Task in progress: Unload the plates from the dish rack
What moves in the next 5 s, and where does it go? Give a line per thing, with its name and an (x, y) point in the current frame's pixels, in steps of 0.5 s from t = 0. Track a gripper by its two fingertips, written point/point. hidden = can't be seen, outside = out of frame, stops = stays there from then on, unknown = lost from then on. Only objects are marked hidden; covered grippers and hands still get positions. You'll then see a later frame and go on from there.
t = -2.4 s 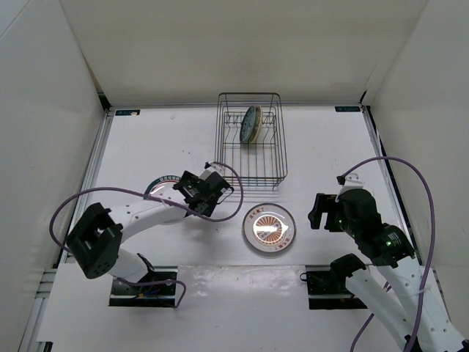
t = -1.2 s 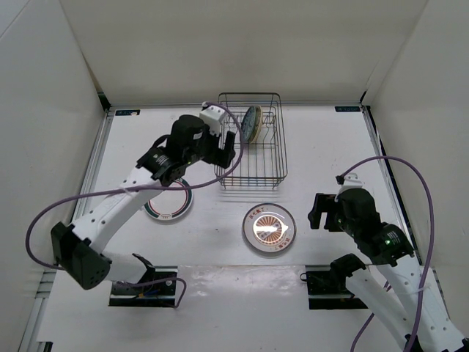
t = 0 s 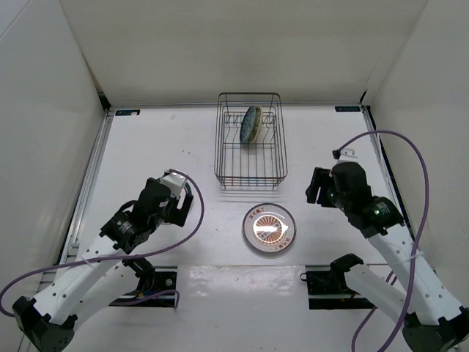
cream plate: (254, 125) (254, 125) (254, 125) (254, 125) (255, 125) (256, 125) (258, 119) (255, 109) (252, 137) (236, 211) (224, 225)
robot's right gripper: (307, 191)/(325, 192) (282, 125)/(303, 126) (261, 118)/(276, 117) (260, 116)/(270, 116) (263, 111)/(264, 111) (263, 111)/(265, 111) (266, 104)/(267, 104) (269, 89)/(269, 89) (276, 119)/(276, 119) (247, 194)/(247, 194) (231, 206)/(231, 206)

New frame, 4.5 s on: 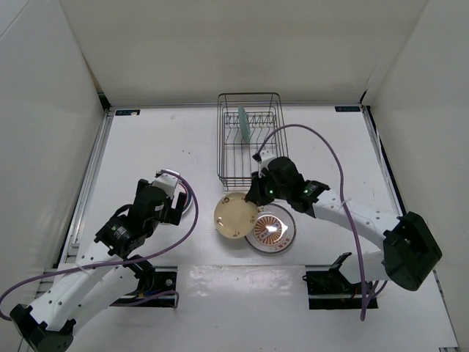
cream plate: (235, 215) (223, 225) (218, 230) stops
teal patterned plate: (244, 125) (244, 125) (244, 125) (244, 125) (244, 125) (244, 125) hidden (241, 125) (241, 125) (240, 121) (262, 114)
robot's right gripper: (246, 196)/(246, 196) (231, 207)/(231, 207) (227, 213)/(228, 212) (225, 213)/(233, 210) (228, 192)/(242, 185) (227, 137)/(244, 129) (234, 114)/(246, 108) (238, 120)/(248, 115) (247, 119)/(249, 118) (251, 107)/(253, 107) (271, 93)/(273, 93)

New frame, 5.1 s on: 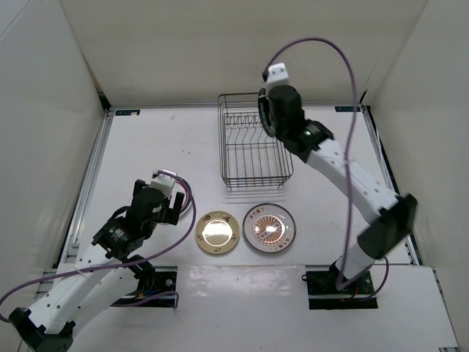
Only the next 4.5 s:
teal patterned plate: (267, 113) (247, 204) (231, 222) (222, 227) (219, 228) stops
robot's left gripper: (150, 197)/(176, 205) (150, 197)/(176, 205) (151, 198)/(177, 206) (152, 198)/(177, 207) (152, 198)/(177, 207) (152, 198)/(177, 207) (151, 198)/(176, 206) (159, 199)/(183, 210) (164, 204)/(188, 214) (162, 209)/(186, 215)
robot's right gripper: (274, 105)/(276, 105) (250, 196)/(251, 195) (231, 213)/(232, 212) (223, 218)/(224, 217) (223, 214)/(228, 212) (236, 209)/(247, 203) (272, 198)/(295, 187) (316, 197)/(345, 190) (325, 204)/(353, 198) (327, 208)/(355, 203)

